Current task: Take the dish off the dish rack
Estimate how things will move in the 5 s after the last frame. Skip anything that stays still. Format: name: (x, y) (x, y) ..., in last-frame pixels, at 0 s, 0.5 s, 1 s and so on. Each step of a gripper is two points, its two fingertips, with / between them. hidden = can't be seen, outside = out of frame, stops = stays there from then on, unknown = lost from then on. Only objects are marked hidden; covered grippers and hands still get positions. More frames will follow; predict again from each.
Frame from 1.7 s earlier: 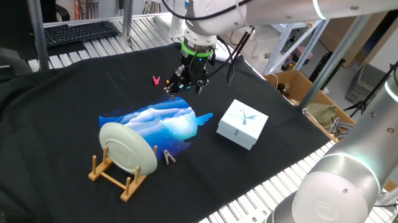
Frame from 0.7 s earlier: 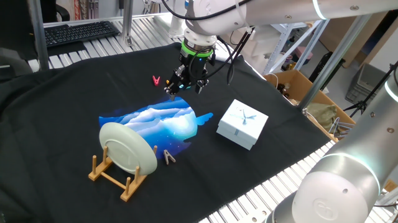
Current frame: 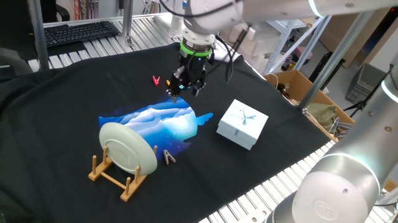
gripper: (172, 101)/(194, 94) (177, 102)/(187, 99) (181, 102)/(181, 102) (179, 104)/(179, 104) (174, 107)/(174, 107) (171, 109)/(171, 109) (168, 111)/(168, 111) (164, 115)/(164, 115) (162, 117)/(162, 117) (158, 121)/(158, 121) (158, 122)/(158, 122)

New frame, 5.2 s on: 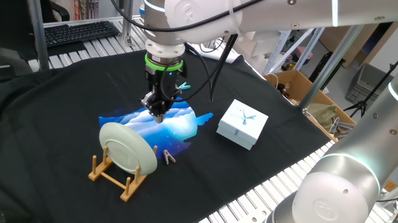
gripper: (158, 122)/(158, 122) (157, 122)/(157, 122) (157, 122)/(157, 122) (157, 122)/(157, 122) (157, 122)/(157, 122) (157, 122)/(157, 122) (149, 123)/(149, 123) (141, 124)/(144, 123) (133, 127)/(139, 124) (123, 131)/(135, 126) (117, 136)/(130, 131)

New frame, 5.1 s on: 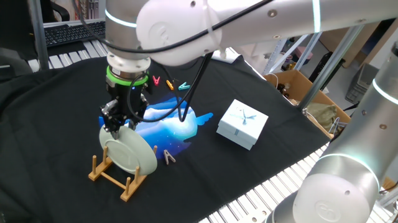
pale green plate: (128, 149) (128, 149) (128, 149) (130, 150) (134, 152) (135, 152) (136, 151) (137, 150) (136, 149) (136, 146) (137, 142)
wooden dish rack: (123, 170) (123, 170) (123, 170) (125, 169) (130, 167) (131, 166) (132, 165) (133, 165) (132, 168) stops
gripper: (115, 138)/(128, 133) (114, 141)/(127, 136) (113, 143)/(126, 138) (115, 142)/(123, 139) (117, 141)/(122, 139) (118, 141)/(122, 140) (117, 140)/(120, 139) (117, 139)/(120, 139) (118, 138)/(120, 138) (118, 134)/(121, 134) (120, 129)/(123, 129)

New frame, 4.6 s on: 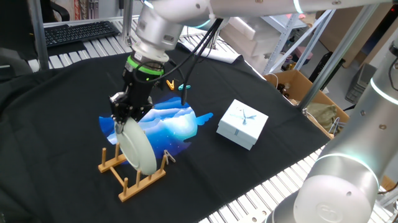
pale green plate: (136, 146) (137, 141) (138, 136) (141, 127) (146, 114) (153, 104) (161, 101) (167, 100) (169, 100) stops
gripper: (119, 133)/(122, 133) (120, 128)/(123, 128) (121, 122)/(124, 122) (123, 113)/(126, 113) (127, 102)/(130, 102) (134, 92)/(137, 92) (143, 92)/(146, 92) (152, 93)/(154, 92) (153, 94)/(155, 93) (154, 98)/(156, 97) (156, 97)/(158, 96)

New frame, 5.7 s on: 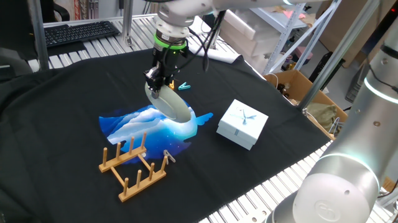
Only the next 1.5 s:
pale green plate: (168, 102) (168, 106) (157, 118) (150, 125)

